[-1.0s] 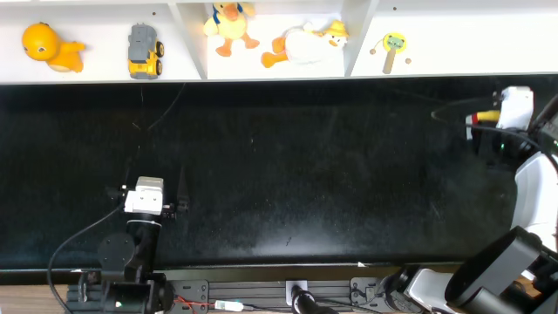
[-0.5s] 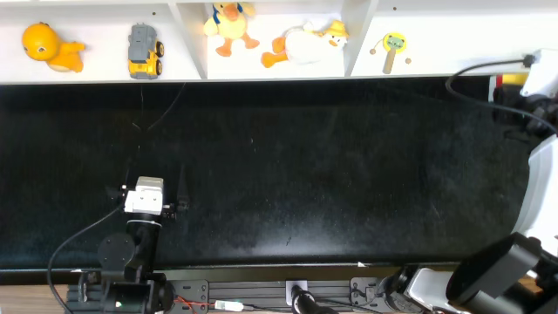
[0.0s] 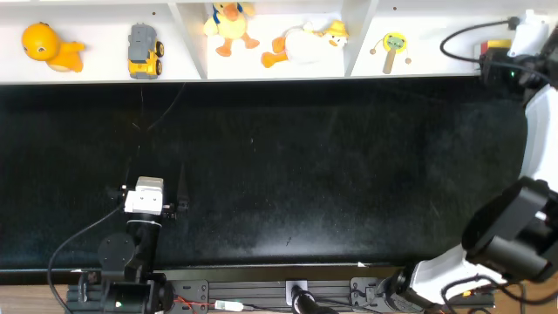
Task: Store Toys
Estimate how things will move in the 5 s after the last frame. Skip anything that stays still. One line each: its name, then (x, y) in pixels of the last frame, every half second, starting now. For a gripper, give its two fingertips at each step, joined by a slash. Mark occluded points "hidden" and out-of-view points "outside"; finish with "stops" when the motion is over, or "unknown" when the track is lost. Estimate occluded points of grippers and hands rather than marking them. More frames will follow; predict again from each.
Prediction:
robot's right gripper: (482, 59)/(506, 59) (474, 57)/(498, 58) (461, 64)/(504, 66) (453, 99)/(500, 101) (396, 117)/(441, 117) (390, 153)/(434, 158) (382, 172)/(426, 175) (391, 156)/(437, 160) (393, 154)/(441, 157) (386, 156)/(434, 155) (386, 156)/(434, 155)

